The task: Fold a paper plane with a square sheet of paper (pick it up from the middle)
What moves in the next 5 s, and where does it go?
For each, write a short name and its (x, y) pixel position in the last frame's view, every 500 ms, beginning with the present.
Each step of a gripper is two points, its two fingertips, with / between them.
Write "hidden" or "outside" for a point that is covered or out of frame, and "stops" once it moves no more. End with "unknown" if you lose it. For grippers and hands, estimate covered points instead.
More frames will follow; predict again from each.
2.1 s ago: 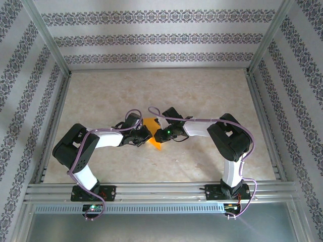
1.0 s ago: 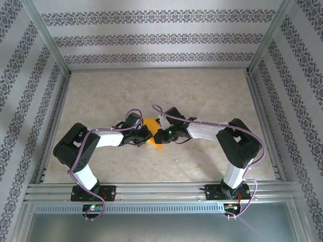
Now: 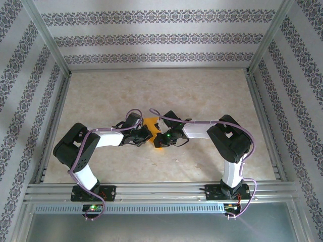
robot's left gripper: (152, 137)/(152, 137) (152, 137)/(152, 137) (152, 137)/(152, 137) (152, 137)/(153, 136) (154, 141)/(155, 140) (152, 140)/(153, 140) (143, 135)/(143, 134) (131, 126)/(133, 125) (140, 133)/(144, 129) (142, 134)/(146, 129) (143, 134)/(146, 131)
robot's right gripper: (155, 146)/(155, 146) (160, 151)/(160, 151) (158, 144)/(158, 144) (159, 145)/(159, 145) (159, 145)/(159, 145) (159, 144)/(160, 144) (159, 143)/(159, 143) (160, 141)/(161, 141) (154, 131)/(158, 131) (155, 133)/(160, 134) (156, 132)/(161, 133)

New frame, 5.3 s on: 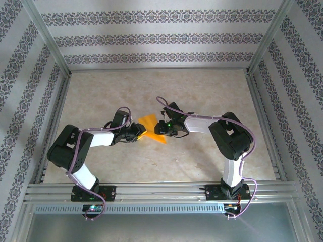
robot's left gripper: (143, 134)/(146, 131) (145, 133)/(147, 132) (147, 130)/(147, 130) (149, 126)/(149, 126) (148, 127)/(148, 127) (148, 126)/(148, 126) (142, 124)/(145, 120) (143, 129)/(146, 126) (150, 130)/(152, 128) stops

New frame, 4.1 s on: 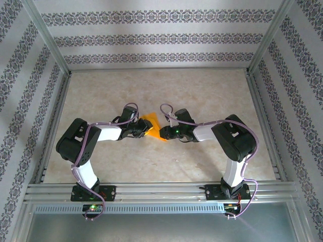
robot's left gripper: (150, 130)/(152, 127) (150, 131)/(153, 128) (150, 127)/(153, 124) (155, 124)/(156, 123) stops

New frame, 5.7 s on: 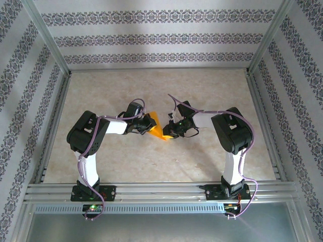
robot's right gripper: (163, 136)/(164, 136) (163, 136)/(165, 137) (161, 130)/(163, 131) (159, 134)/(160, 134) (159, 135)/(161, 135) (160, 136)/(161, 136) (162, 138)/(163, 139) (163, 140)/(164, 140) (165, 142)/(167, 142) (161, 134)/(162, 134) (162, 136)/(163, 137)

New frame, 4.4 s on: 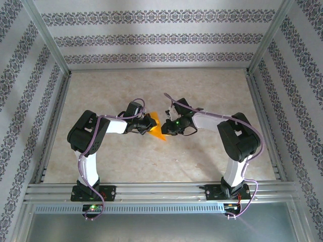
robot's left gripper: (156, 126)/(156, 126) (156, 126)/(157, 125) (158, 127)/(158, 126) (158, 130)/(158, 130) (155, 128)/(155, 128) (147, 120)/(147, 120) (135, 113)/(136, 112) (147, 115)/(148, 115) (150, 122)/(150, 122) stops
robot's right gripper: (162, 134)/(163, 134) (162, 136)/(163, 137) (162, 136)/(163, 137) (162, 137)/(163, 137) (162, 137)/(163, 137) (162, 137)/(163, 137) (162, 136)/(163, 137) (162, 136)/(162, 136) (161, 137)/(162, 137) (154, 126)/(155, 126) (159, 133)/(159, 133)

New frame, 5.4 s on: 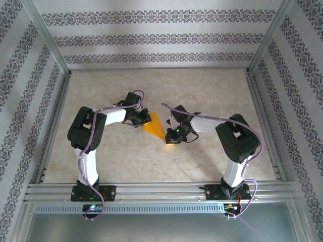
orange folded paper: (152, 125) (152, 124) (151, 124) (151, 122) (150, 119) (149, 114) (149, 109) (147, 106) (135, 109) (121, 114) (125, 116)
robot's left gripper: (150, 122)/(150, 122) (146, 114)/(151, 111) (129, 127)/(138, 119) (130, 124)/(140, 115) (138, 117)/(145, 109) (146, 109)/(149, 104) (148, 106)/(149, 104) (149, 104)/(149, 104) (139, 104)/(140, 104) (125, 110)/(125, 110) (131, 120)/(132, 120)
robot's right gripper: (167, 143)/(168, 143) (164, 127)/(169, 127) (157, 120)/(162, 121) (156, 121)/(157, 121) (154, 109)/(154, 109) (152, 104)/(152, 104) (152, 102)/(152, 103) (153, 102)/(153, 103) (171, 97)/(178, 100) (187, 101)/(198, 104) (193, 103)/(205, 107)

